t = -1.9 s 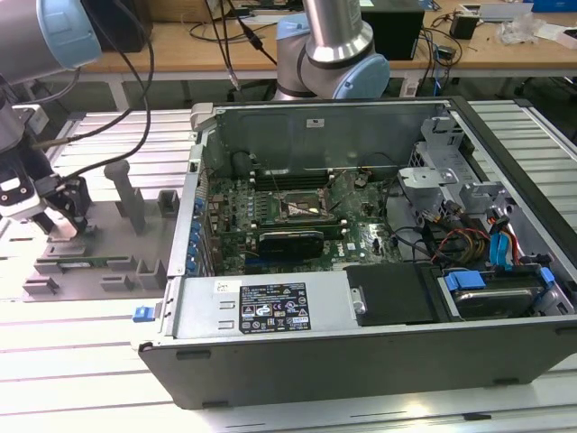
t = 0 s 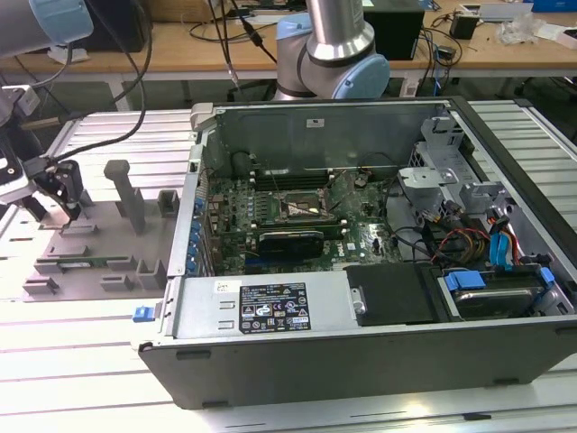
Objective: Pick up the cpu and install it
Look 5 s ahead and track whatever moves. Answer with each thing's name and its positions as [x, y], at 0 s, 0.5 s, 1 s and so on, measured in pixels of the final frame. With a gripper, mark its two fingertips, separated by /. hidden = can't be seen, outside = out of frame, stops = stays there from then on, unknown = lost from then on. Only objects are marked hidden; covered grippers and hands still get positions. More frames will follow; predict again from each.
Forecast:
CPU chip: [54, 219] [52, 215] [46, 202] [36, 183] [33, 178] [30, 174] [27, 169] [24, 164] [21, 158] [19, 153] [17, 147]
gripper: [77, 221]/[48, 223] [75, 217]/[46, 219] [73, 213]/[44, 215] [61, 190]/[30, 192] [57, 183]/[25, 185] [55, 178]/[22, 180] [52, 173]/[20, 175] [50, 168]/[17, 170] [48, 163]/[15, 165] [45, 158]/[12, 160] [42, 152]/[9, 154]

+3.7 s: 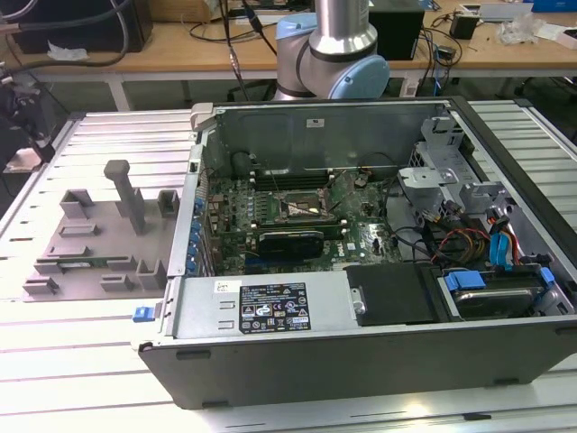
CPU chip: [23, 161] [20, 156] [18, 151] [16, 145] [14, 139] [10, 131] [7, 123] [3, 115] [1, 111] stops
gripper: [49, 166]/[16, 168] [47, 162]/[14, 164] [44, 156]/[11, 158] [42, 150]/[8, 152] [39, 144]/[5, 146] [35, 137]/[1, 139] [32, 130]/outside [27, 122]/outside [24, 117]/outside [24, 117]/outside [29, 117]/outside

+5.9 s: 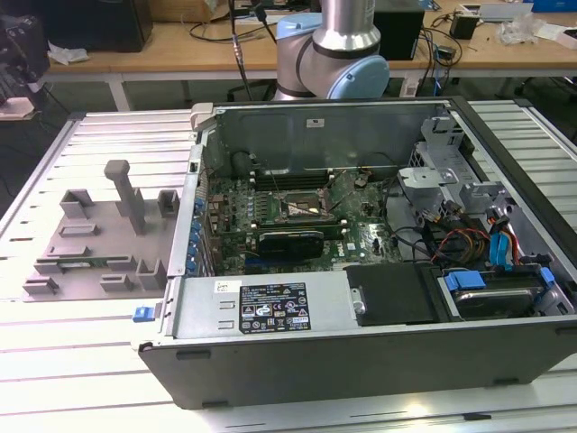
CPU chip: [15, 109] [23, 108] [38, 108] [49, 108] [59, 107] [70, 107] [80, 106] [93, 106] [107, 105] [120, 105] [133, 105]
gripper: [43, 116]/[7, 119] [52, 116]/[16, 118] [63, 116]/[27, 118] [76, 115]/[40, 117] [87, 115]/[51, 117] [98, 114]/[62, 116] [107, 114]/[72, 116] [119, 113]/[83, 116] [132, 113]/[96, 115] [144, 113]/[108, 115] [154, 112]/[118, 114]

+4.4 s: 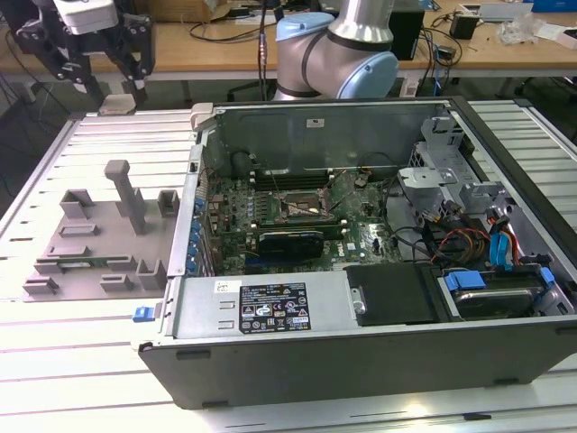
CPU chip: [117, 105] [130, 105] [143, 104] [155, 104] [174, 103] [191, 102] [206, 101] [220, 101] [230, 100] [234, 100] [237, 101]
gripper: [142, 113]/[106, 115] [151, 112]/[116, 114] [165, 112]/[130, 114] [177, 111]/[142, 113] [198, 110]/[163, 112] [214, 110]/[179, 112] [229, 109]/[194, 111] [243, 109]/[208, 111] [252, 108]/[218, 110] stops

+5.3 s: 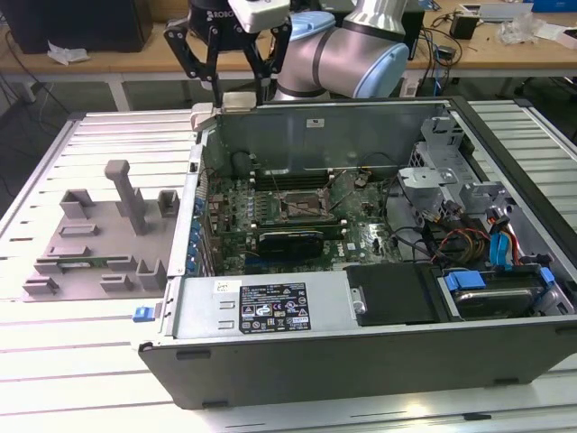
CPU chip: [239, 102] [243, 107] [248, 111] [255, 115] [264, 119] [273, 124] [283, 129] [289, 136] [289, 141] [289, 145] [289, 149]
gripper: [258, 110]/[224, 112] [262, 115]/[228, 117] [267, 120]/[234, 121] [275, 124]/[241, 125] [283, 127]/[250, 129] [291, 131]/[259, 132] [301, 135]/[269, 137] [305, 142]/[274, 144] [305, 147]/[274, 149] [305, 151]/[274, 152] [305, 155]/[275, 156]

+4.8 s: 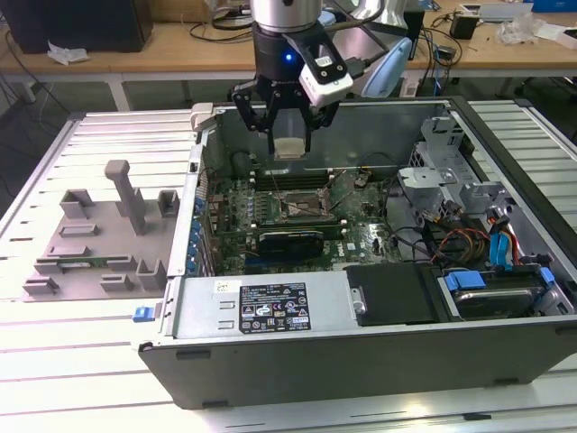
CPU chip: [289, 148] [289, 150] [289, 151] [289, 153] [289, 155] [289, 155] [289, 158] [291, 161] [295, 163] [300, 166] [301, 170]
gripper: [305, 153]/[275, 155] [305, 156]/[275, 158] [305, 157]/[275, 159] [305, 159]/[275, 160] [305, 160]/[275, 162] [305, 160]/[275, 162] [305, 163]/[275, 165] [305, 167]/[276, 168] [310, 168]/[280, 170] [315, 171]/[286, 172] [316, 176]/[287, 177]

